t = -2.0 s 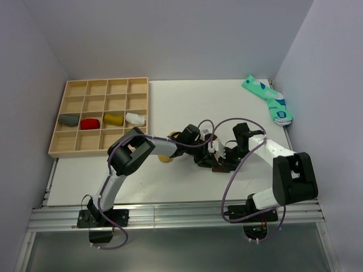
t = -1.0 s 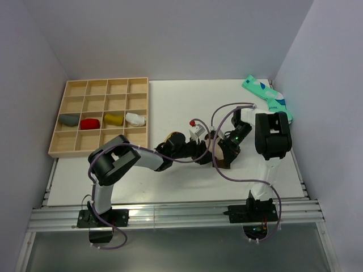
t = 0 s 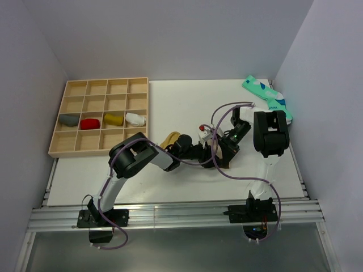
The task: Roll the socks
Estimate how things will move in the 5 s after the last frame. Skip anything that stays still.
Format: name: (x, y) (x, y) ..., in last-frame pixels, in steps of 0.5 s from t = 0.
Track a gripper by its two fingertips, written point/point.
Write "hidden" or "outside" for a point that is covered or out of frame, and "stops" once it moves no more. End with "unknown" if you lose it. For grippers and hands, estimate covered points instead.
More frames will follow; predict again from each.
robot's left gripper: (219, 159)/(222, 164) (221, 162)/(221, 162) (220, 165)/(220, 165) (218, 167)/(218, 167) (218, 170)/(218, 170) (218, 170)/(218, 170) (218, 170)/(218, 170) (218, 170)/(218, 170) (212, 165)/(215, 164) (197, 163)/(201, 163) (203, 160)/(208, 163)
robot's right gripper: (224, 165)/(225, 164) (224, 167)/(225, 166) (230, 158)/(233, 155) (232, 160)/(235, 155) (224, 172)/(225, 161) (223, 174)/(223, 161) (224, 179)/(224, 166) (223, 174)/(223, 170) (222, 173)/(222, 170) (221, 172)/(222, 170) (223, 168)/(223, 166)

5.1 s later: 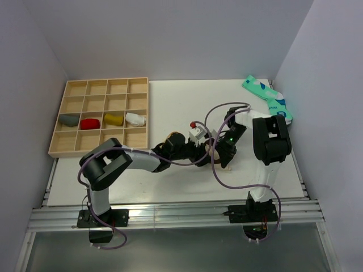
beige and brown sock: (216, 156) (216, 157) (216, 157) (216, 158) (215, 162) (213, 169) stops
robot's left gripper: (208, 154)/(213, 159) (213, 159)/(217, 165) (215, 162)/(218, 166) (218, 166)/(218, 166) (215, 169)/(215, 169) (212, 174)/(212, 174) (212, 177)/(212, 177) (211, 176)/(211, 176) (212, 176)/(212, 176) (206, 173)/(209, 172) (196, 167)/(200, 166)
robot's right gripper: (223, 167)/(223, 166) (223, 169)/(223, 168) (222, 169)/(223, 167) (222, 170)/(224, 168) (228, 156)/(231, 152) (230, 163)/(233, 155) (224, 178)/(223, 164) (221, 185)/(218, 171) (218, 184)/(215, 173) (216, 179)/(215, 175) (216, 179)/(215, 174)

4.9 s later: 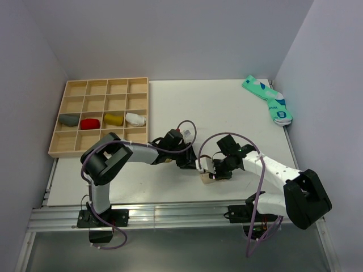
beige and brown sock: (211, 170) (212, 168) (214, 166) (214, 166) (213, 165) (212, 164) (213, 164) (213, 164) (214, 163) (215, 163) (217, 163)
robot's left gripper: (196, 167)/(200, 166) (199, 163)/(204, 162) (206, 160)/(207, 159) (207, 158)/(207, 158) (197, 157)/(201, 157) (193, 161)/(196, 162) (209, 157)/(213, 161) (209, 163)/(213, 168) (212, 166)/(212, 166) (213, 166)/(213, 166) (215, 166)/(216, 166)
robot's right gripper: (216, 179)/(215, 174) (217, 177)/(216, 173) (218, 176)/(217, 172) (216, 175)/(215, 172) (215, 173)/(215, 171) (215, 173)/(215, 170) (216, 172)/(216, 170) (216, 171)/(217, 170) (216, 171)/(217, 168) (218, 157)/(222, 151) (227, 161)/(232, 150)

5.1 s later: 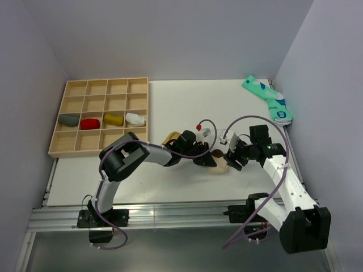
robot's left gripper: (215, 165)/(216, 165) (215, 164)/(215, 164) (214, 163)/(214, 163) (211, 162)/(212, 161) (201, 160)/(204, 159) (201, 155)/(206, 158) (209, 153)/(213, 157) (210, 160)/(214, 164) (214, 163)/(214, 163) (215, 161)/(215, 161) (214, 159)/(214, 159)
robot's right gripper: (227, 164)/(232, 152) (221, 174)/(222, 160) (220, 172)/(220, 160) (218, 166)/(219, 163) (219, 166)/(219, 164) (218, 166)/(219, 164) (218, 167)/(219, 166) (218, 167)/(219, 165) (219, 168)/(221, 165) (223, 164)/(228, 156) (219, 158)/(224, 149)

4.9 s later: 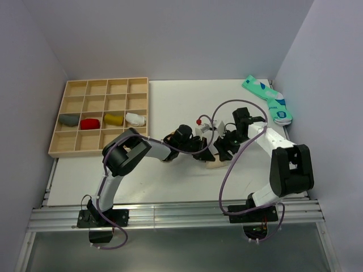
beige and brown sock: (216, 162) (214, 162) (213, 162) (212, 162) (212, 162) (211, 162) (210, 161) (207, 158) (205, 153) (204, 149) (204, 145)
robot's left gripper: (214, 160)/(214, 160) (211, 160)/(211, 160) (210, 160)/(210, 160) (210, 160)/(210, 160) (209, 160)/(209, 160) (209, 159)/(209, 159) (208, 158)/(208, 158) (202, 154)/(203, 153) (189, 150)/(192, 148) (204, 150)/(207, 147) (204, 150)/(207, 146)
robot's right gripper: (220, 160)/(225, 150) (223, 152)/(229, 143) (229, 159)/(233, 148) (221, 169)/(223, 155) (218, 167)/(218, 153) (216, 169)/(216, 155) (214, 164)/(214, 158) (211, 160)/(212, 154) (213, 158)/(215, 153) (213, 153)/(215, 148) (213, 148)/(215, 143)

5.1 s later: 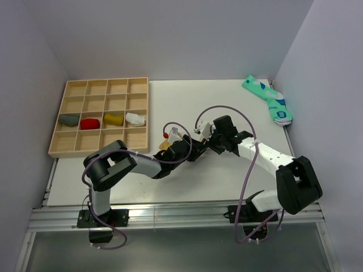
beige and brown sock: (204, 144) (204, 140) (205, 138) (205, 137) (205, 136) (205, 136) (186, 133) (132, 120) (88, 134) (73, 141) (71, 143)
robot's left gripper: (205, 149)/(208, 145) (206, 145)/(210, 139) (205, 143)/(210, 134) (207, 137)/(211, 129) (210, 136)/(211, 134) (211, 134)/(212, 132) (193, 132)/(194, 130) (121, 118)/(122, 115) (75, 135)/(75, 132) (69, 143)/(69, 140) (65, 145)/(64, 142)
robot's right gripper: (213, 148)/(215, 143) (213, 144)/(216, 139) (213, 143)/(216, 138) (213, 143)/(216, 138) (214, 145)/(217, 140) (214, 145)/(218, 137) (215, 142)/(223, 131) (226, 132)/(235, 121) (223, 131)/(231, 120) (222, 131)/(229, 121) (226, 127)/(234, 117)

